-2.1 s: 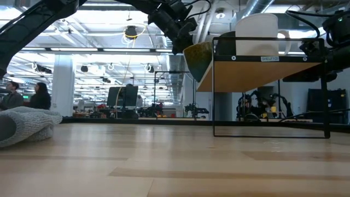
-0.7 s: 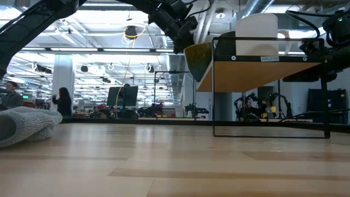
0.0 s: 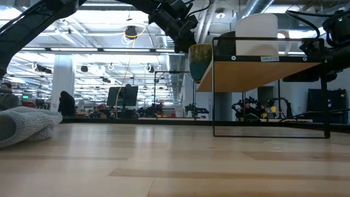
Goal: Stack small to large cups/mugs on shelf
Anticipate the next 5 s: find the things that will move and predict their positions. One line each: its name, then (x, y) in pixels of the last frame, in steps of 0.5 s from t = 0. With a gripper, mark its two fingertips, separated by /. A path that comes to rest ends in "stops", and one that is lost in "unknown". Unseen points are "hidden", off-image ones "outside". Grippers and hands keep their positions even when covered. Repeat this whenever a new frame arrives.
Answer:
green and brown glazed ceramic cup: (202, 62) (202, 62) (202, 62) (202, 62) (202, 62) (202, 62) (202, 62) (202, 62) (203, 62) (205, 62) (209, 62)
robot's left gripper: (200, 55)/(201, 53) (202, 52)/(203, 50) (205, 47)/(207, 46) (196, 31)/(198, 30) (174, 32)/(176, 30) (165, 48)/(167, 45) (180, 61)/(183, 59) (185, 58)/(188, 55) (185, 58)/(187, 55) (188, 63)/(191, 60) (190, 62)/(193, 59)

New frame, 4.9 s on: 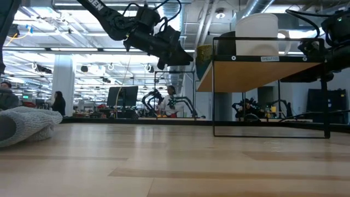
robot's left gripper: (190, 62)/(193, 59) (191, 60)/(194, 57) (192, 61)/(194, 57) (188, 70)/(190, 67) (185, 70)/(187, 69) (188, 64)/(190, 61) stops
robot's right gripper: (282, 81)/(283, 81) (282, 81)/(283, 81) (282, 81)/(283, 81) (283, 65)/(284, 65) (277, 46)/(277, 46) (264, 38)/(266, 38) (259, 31)/(261, 32) (260, 44)/(261, 44) (252, 43)/(251, 43) (244, 51)/(243, 52) (233, 49)/(232, 49)

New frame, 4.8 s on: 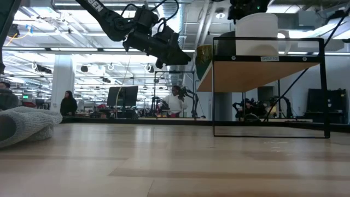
green and brown glazed ceramic cup: (209, 62) (209, 62) (209, 62) (209, 62) (209, 62) (209, 62) (209, 62) (211, 61) (215, 61) stops
robot's right gripper: (240, 51)/(238, 52) (235, 49)/(234, 50) (237, 50)/(236, 51) (235, 50)/(234, 51) (234, 50)/(233, 51) (233, 58)/(232, 59) (233, 62)/(233, 63) (237, 63)/(237, 64) (240, 59)/(240, 59) (241, 60)/(241, 60) (243, 60)/(242, 60)

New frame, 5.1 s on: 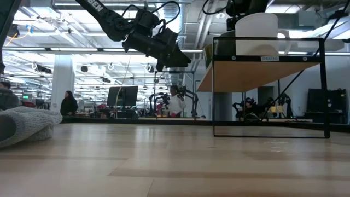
robot's left gripper: (188, 64)/(191, 62) (188, 64)/(191, 62) (188, 65)/(191, 62) (189, 63)/(192, 60) (193, 61)/(195, 58) (193, 61)/(195, 57) (189, 32)/(191, 27) (160, 35)/(161, 31) (142, 54)/(143, 51) (109, 51)/(109, 47) (97, 56)/(95, 52)
robot's right gripper: (243, 60)/(242, 60) (243, 60)/(242, 60) (245, 60)/(244, 61) (245, 60)/(244, 61) (250, 57)/(249, 58) (250, 33)/(250, 36) (256, 19)/(257, 22) (270, 33)/(272, 36) (277, 46)/(281, 48) (279, 48)/(282, 50) (278, 53)/(280, 56)

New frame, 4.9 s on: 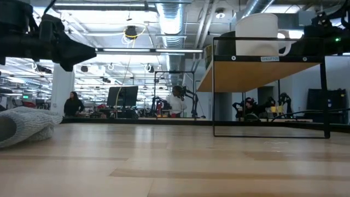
robot's right gripper: (278, 52)/(280, 55) (276, 54)/(278, 56) (275, 64)/(278, 66) (273, 61)/(275, 62) (273, 65)/(276, 66) (273, 66)/(276, 69) stops

